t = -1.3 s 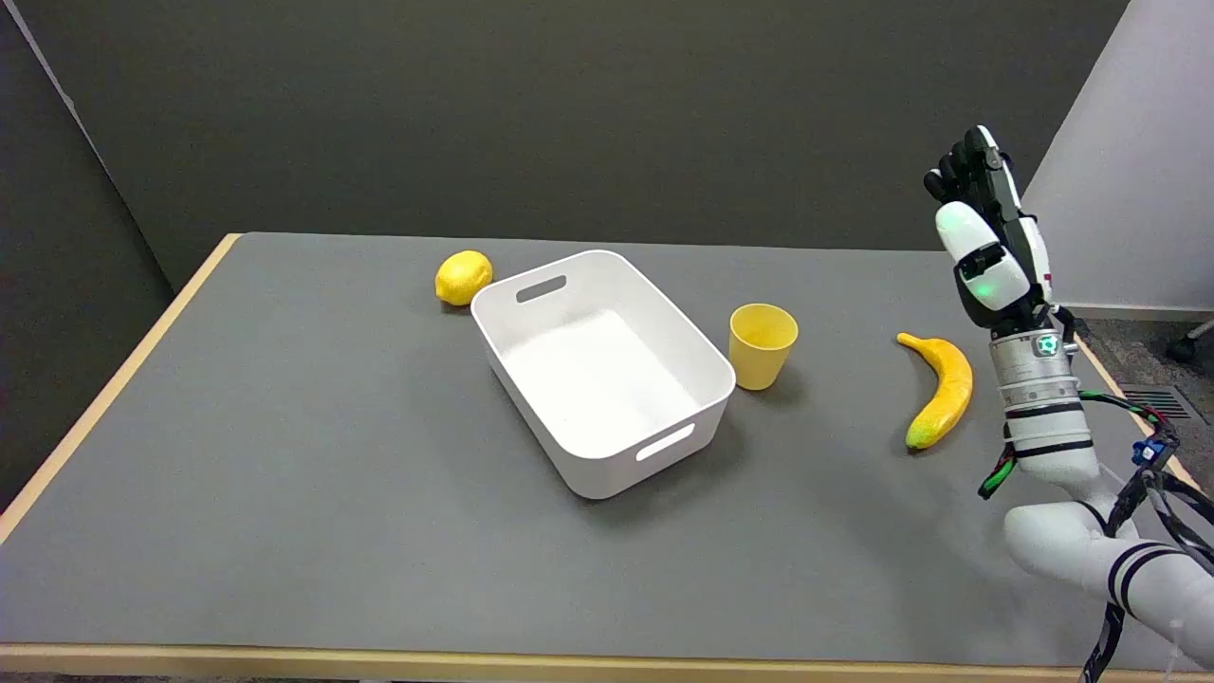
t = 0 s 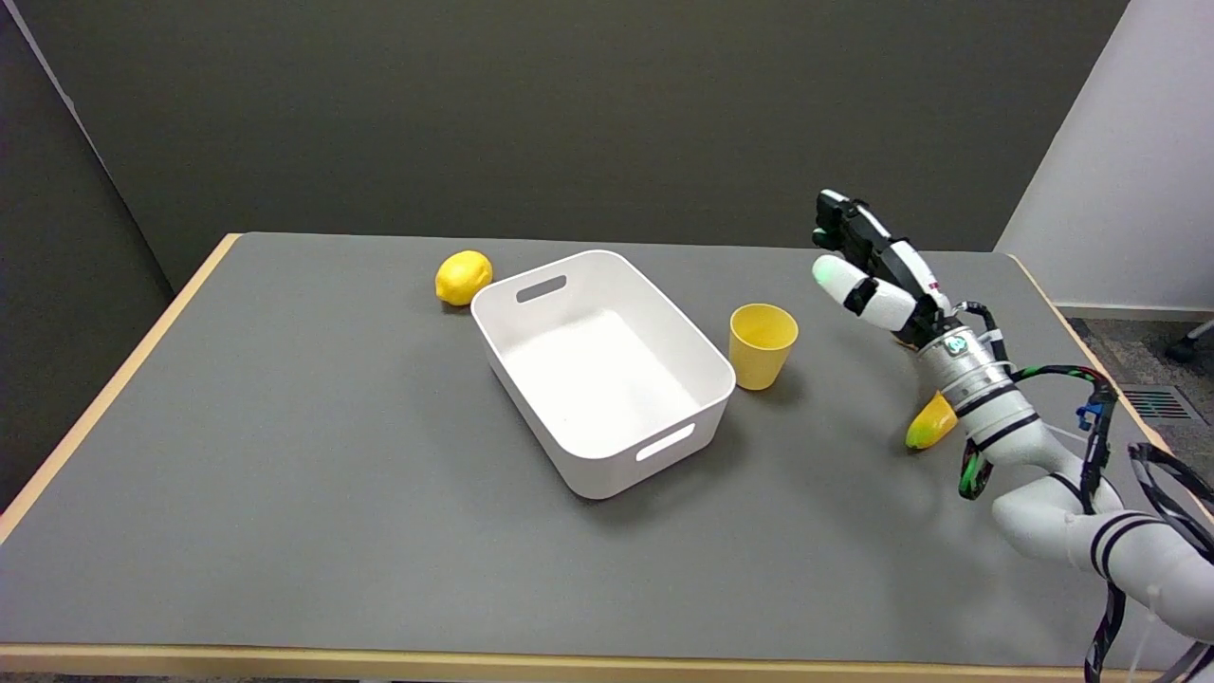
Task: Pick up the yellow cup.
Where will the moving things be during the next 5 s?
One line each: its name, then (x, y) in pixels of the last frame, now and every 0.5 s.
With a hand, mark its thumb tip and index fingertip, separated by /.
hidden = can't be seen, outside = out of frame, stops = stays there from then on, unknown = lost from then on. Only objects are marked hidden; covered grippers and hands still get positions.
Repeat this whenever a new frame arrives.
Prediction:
yellow cup: (761, 345) (761, 345) (761, 345) (761, 345) (761, 345) (761, 345) (761, 345) (761, 345) (758, 341) (752, 331) (746, 321)
five-fingered robot hand: (819, 266)/(825, 193) (805, 281)/(813, 221) (793, 292)/(800, 236) (787, 302)/(789, 246) (780, 305)/(778, 251) (770, 305)/(767, 252) (761, 308)/(753, 255) (752, 316)/(743, 266) (745, 321)/(736, 277) (742, 312)/(735, 282) (740, 304)/(734, 286)

